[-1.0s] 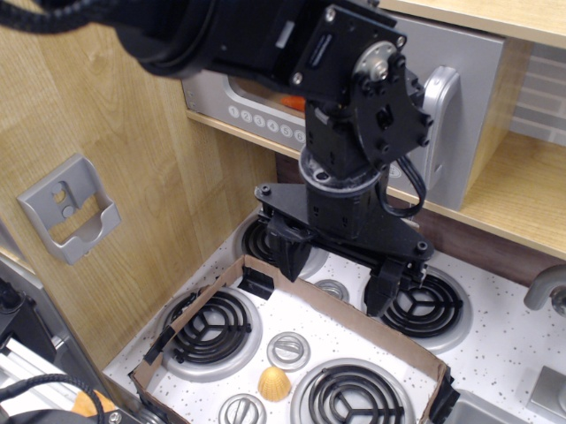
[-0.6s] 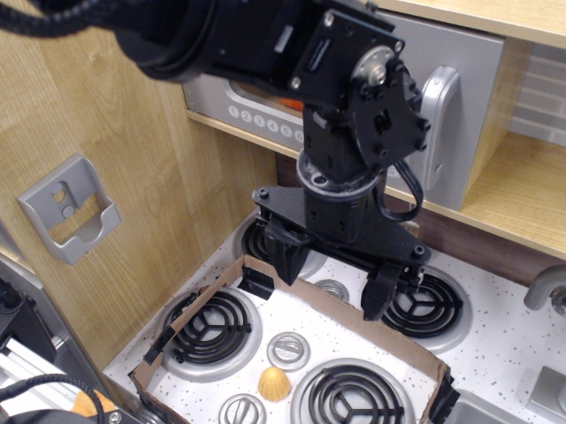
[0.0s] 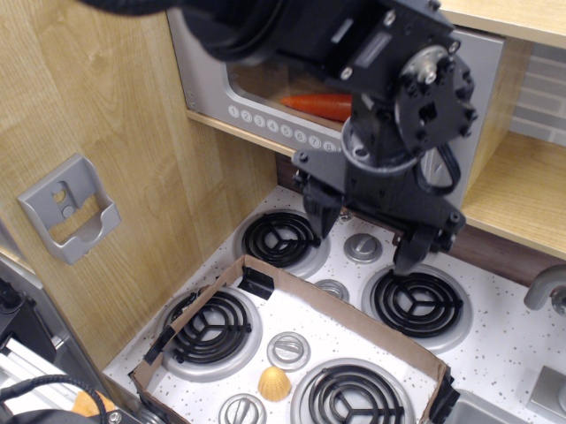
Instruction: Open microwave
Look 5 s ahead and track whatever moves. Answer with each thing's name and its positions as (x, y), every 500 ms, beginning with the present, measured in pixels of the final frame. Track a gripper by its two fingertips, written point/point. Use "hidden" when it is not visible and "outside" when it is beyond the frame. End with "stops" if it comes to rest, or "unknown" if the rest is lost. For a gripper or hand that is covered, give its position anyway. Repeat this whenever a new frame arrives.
gray microwave door: (328, 83) (328, 83) (328, 83) (328, 83) (328, 83) (325, 87) (317, 96) stops
black robot gripper: (322, 238)/(402, 272) (344, 180)/(410, 212) (355, 151)/(417, 184) (380, 144)/(441, 176) (398, 150)/(430, 167) (388, 161)/(420, 177) (356, 192)/(391, 211) (315, 199)/(384, 231) (320, 228)/(409, 261) (439, 226)/(488, 260) (558, 223)/(564, 258)

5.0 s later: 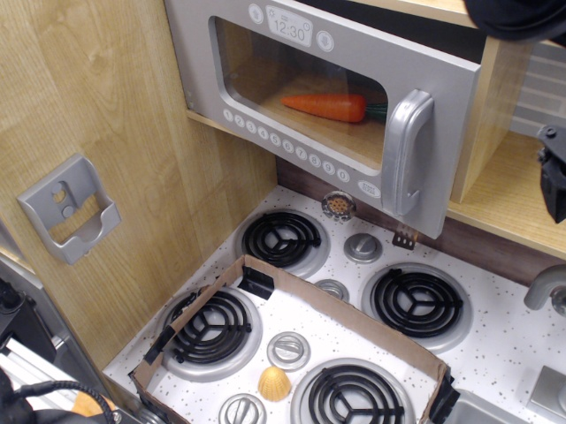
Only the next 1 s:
black robot gripper: (558, 223)/(564, 258) (520, 187)/(555, 226) (453, 162)/(500, 209)

